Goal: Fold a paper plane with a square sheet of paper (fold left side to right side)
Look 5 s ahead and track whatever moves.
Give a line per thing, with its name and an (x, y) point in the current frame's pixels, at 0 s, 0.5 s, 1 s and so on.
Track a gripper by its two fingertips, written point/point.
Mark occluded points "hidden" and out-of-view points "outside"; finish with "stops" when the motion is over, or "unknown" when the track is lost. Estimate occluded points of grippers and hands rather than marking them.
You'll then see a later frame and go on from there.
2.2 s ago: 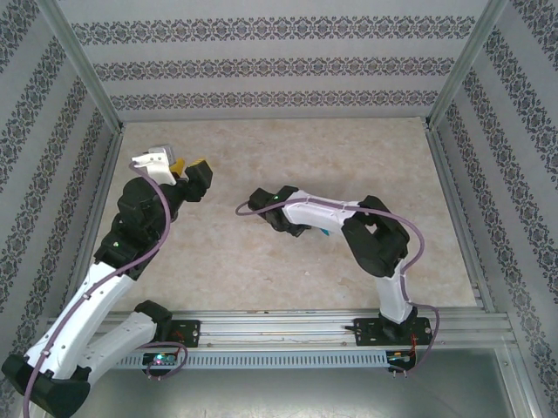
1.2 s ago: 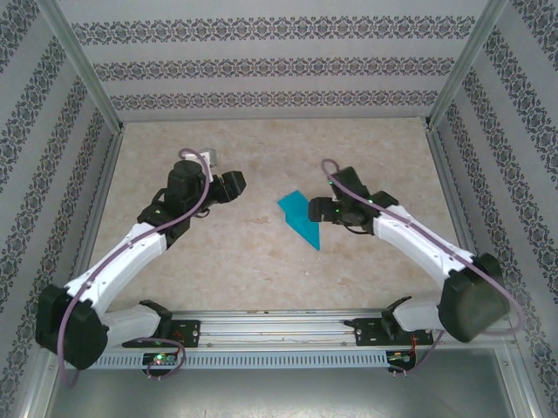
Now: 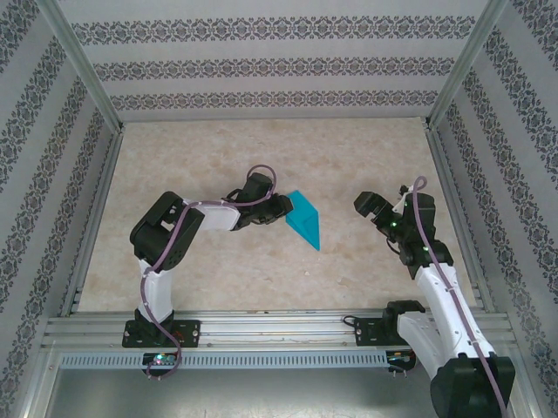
blue paper sheet: (302, 219) (297, 219) (298, 220) (299, 222) (299, 226) (299, 229) (301, 234) (303, 237) stops
robot's left gripper: (286, 211)/(291, 208) (288, 205)/(288, 204) (290, 207)/(290, 207) (292, 208)/(292, 208) (290, 211)/(290, 211) (283, 215)/(288, 215) (261, 211)/(272, 214) (302, 250)/(312, 261) (303, 251)/(313, 263) (297, 252)/(305, 262) (297, 256)/(299, 258)
robot's right gripper: (359, 199)/(379, 215) (345, 204)/(363, 217) (318, 214)/(330, 219) (302, 216)/(309, 218) (303, 208)/(308, 208) (306, 211)/(306, 211) (312, 219)/(312, 219) (315, 222)/(316, 222) stops

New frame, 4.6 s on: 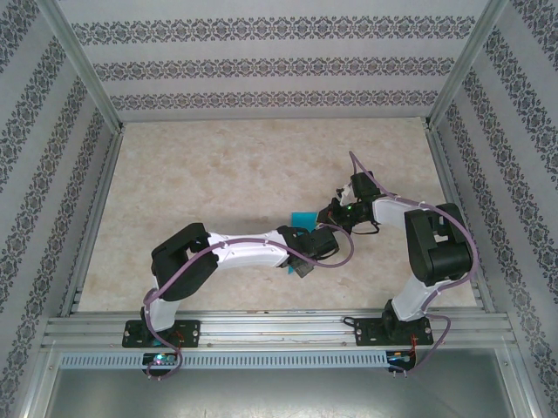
blue paper sheet: (303, 238) (302, 239) (302, 236) (303, 233) (301, 233) (300, 229) stops
robot's left gripper: (297, 252)/(304, 261) (297, 257)/(298, 258) (298, 261)/(299, 261) (297, 251)/(298, 252) (300, 252)/(300, 252) (299, 247)/(299, 247) stops
robot's right gripper: (316, 223)/(316, 223) (316, 224)/(317, 225) (343, 211)/(348, 217) (343, 220)/(351, 227) (330, 223)/(337, 229) (315, 225)/(322, 229) (307, 224)/(314, 228) (303, 223)/(310, 227) stops

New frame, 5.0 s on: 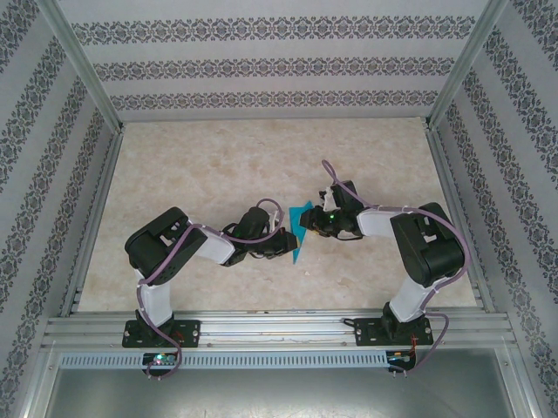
robot's left gripper: (298, 245)/(299, 245) (292, 240)/(298, 238) (289, 234)/(296, 231) (293, 232)/(297, 231) (294, 234)/(295, 233) stops
robot's right gripper: (299, 224)/(306, 228) (299, 225)/(306, 228) (300, 224)/(307, 228) (300, 225)/(307, 228) (300, 225)/(307, 228) (300, 225)/(307, 229) (299, 225)/(307, 228) (302, 224)/(310, 228) (310, 217)/(317, 221) (315, 214)/(320, 217) (307, 219)/(308, 219)

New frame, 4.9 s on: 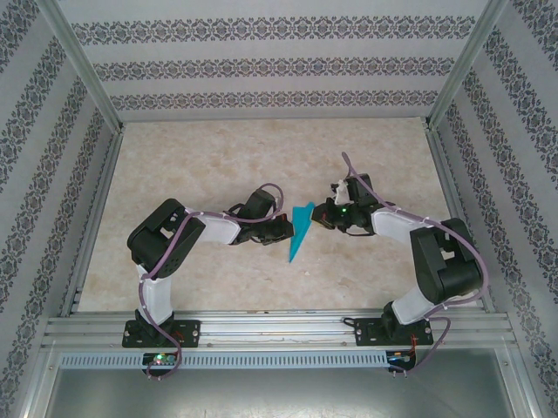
robot's left gripper: (292, 234)/(293, 234) (292, 234)/(293, 234) (292, 234)/(293, 234) (292, 234)/(293, 234) (289, 234)/(292, 233) (274, 219)/(278, 218) (292, 235)/(293, 234) (301, 238)/(301, 237) (300, 243)/(301, 243) stops
robot's right gripper: (310, 218)/(310, 218) (301, 219)/(301, 219) (301, 223)/(302, 224) (302, 227)/(303, 227) stops

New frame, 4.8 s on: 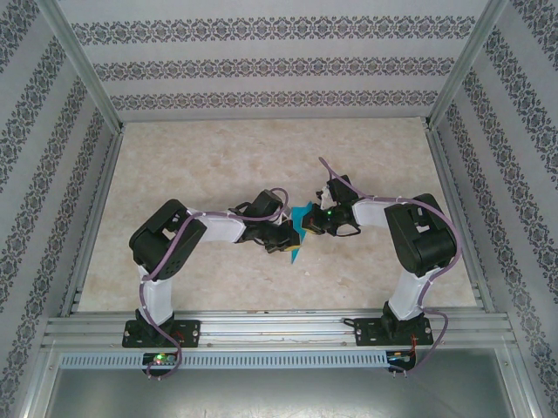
robot's right gripper: (302, 228)/(302, 228) (302, 228)/(302, 228) (302, 226)/(303, 226) (302, 226)/(302, 226) (301, 229)/(302, 229) (303, 228)/(303, 228) (309, 221)/(309, 221) (314, 216)/(314, 216) (323, 205)/(323, 206) (326, 200)/(326, 200) (310, 207)/(310, 207)

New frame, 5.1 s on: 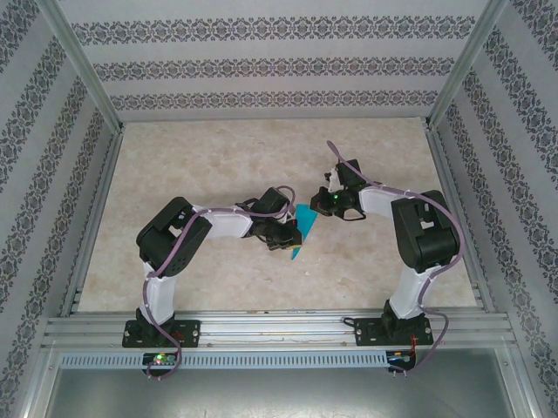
robot's right gripper: (311, 208)/(311, 208) (317, 207)/(317, 208) (322, 197)/(322, 197) (320, 207)/(320, 207) (303, 218)/(304, 218) (299, 226)/(299, 226) (298, 229)/(298, 229) stops

